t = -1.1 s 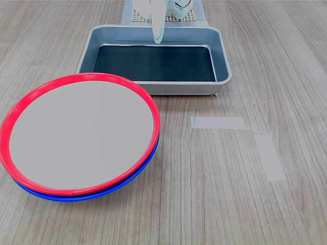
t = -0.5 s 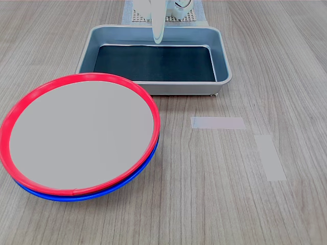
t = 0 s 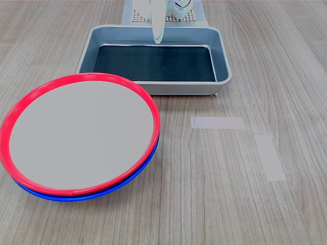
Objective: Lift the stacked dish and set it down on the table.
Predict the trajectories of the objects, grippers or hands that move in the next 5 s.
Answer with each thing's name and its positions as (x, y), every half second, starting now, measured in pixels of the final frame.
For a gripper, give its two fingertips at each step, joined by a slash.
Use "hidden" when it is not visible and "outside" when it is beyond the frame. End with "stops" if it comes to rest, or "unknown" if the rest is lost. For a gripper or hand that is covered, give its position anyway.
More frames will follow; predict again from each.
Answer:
red-rimmed dish: (80, 134) (80, 134) (80, 134) (80, 134) (79, 135) (76, 138) (72, 141) (87, 124) (174, 109) (229, 116) (236, 128)
white robot gripper: (157, 39)/(158, 43) (157, 39)/(158, 43) (131, 33)/(133, 36) (99, 66)/(103, 61) (97, 91)/(101, 86) (88, 98)/(92, 93) (79, 105)/(84, 100) (87, 84)/(91, 81) (154, 67)/(153, 66) (200, 77)/(194, 75) (209, 95)/(201, 90)

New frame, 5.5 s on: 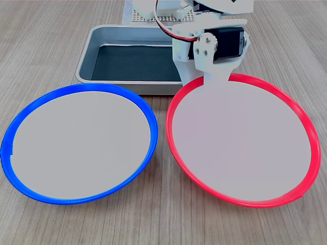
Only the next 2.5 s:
white robot gripper: (217, 113)/(208, 106) (190, 77)/(185, 73) (163, 41)/(163, 40) (154, 34)/(155, 39) (156, 39)/(157, 43) (156, 39)/(157, 43)

